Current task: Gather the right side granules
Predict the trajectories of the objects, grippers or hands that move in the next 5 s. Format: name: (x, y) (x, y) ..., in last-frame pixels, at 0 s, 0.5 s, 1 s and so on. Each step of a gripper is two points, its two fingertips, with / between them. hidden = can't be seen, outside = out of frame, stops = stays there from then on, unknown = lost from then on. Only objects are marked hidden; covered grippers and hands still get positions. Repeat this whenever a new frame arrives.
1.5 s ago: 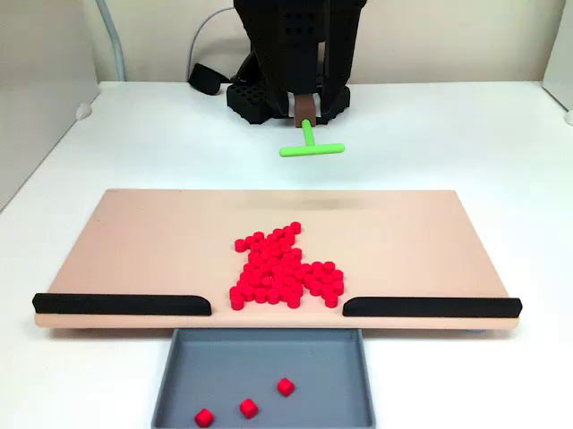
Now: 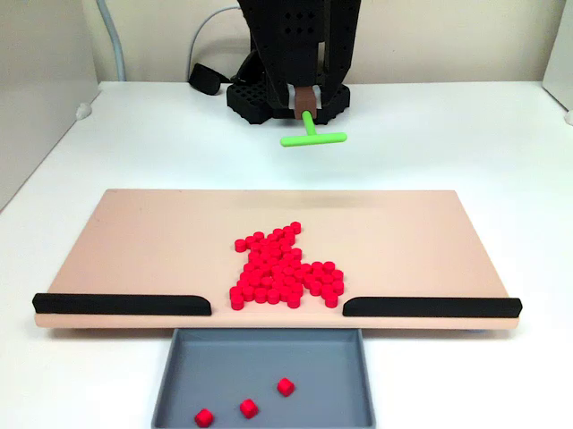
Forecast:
green T-shaped pusher with brown handle: (310, 119) (310, 119) (300, 118) (276, 117) (252, 115) (202, 155) (183, 184) (183, 205) (183, 226) (195, 233) (214, 236)
gripper: (291, 103)/(304, 103) (291, 103)/(303, 103) (291, 103)/(303, 103) (274, 106)/(288, 105) (221, 105)/(232, 103) (159, 154)/(165, 150) (123, 193)/(130, 187) (131, 215)/(138, 209) (141, 228)/(148, 221) (148, 234)/(154, 228) (171, 239)/(177, 231)

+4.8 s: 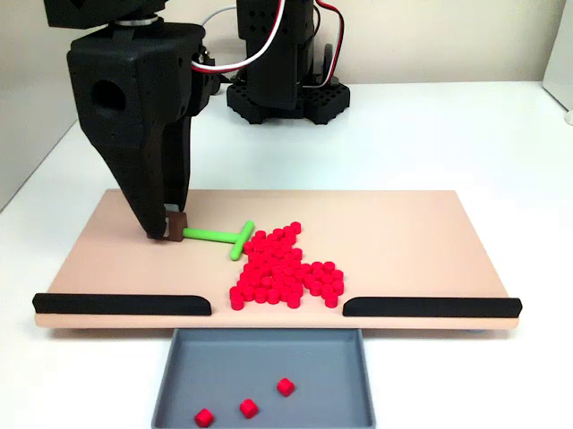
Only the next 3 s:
green T-shaped pusher with brown handle: (204, 235) (226, 238) (191, 228) (222, 189) (257, 154) (297, 138) (290, 136)
gripper: (161, 237)/(166, 230) (184, 241)/(188, 234) (149, 229)/(155, 223) (146, 190)/(159, 187) (241, 133)/(253, 132) (283, 121)/(295, 121) (277, 119)/(289, 119)

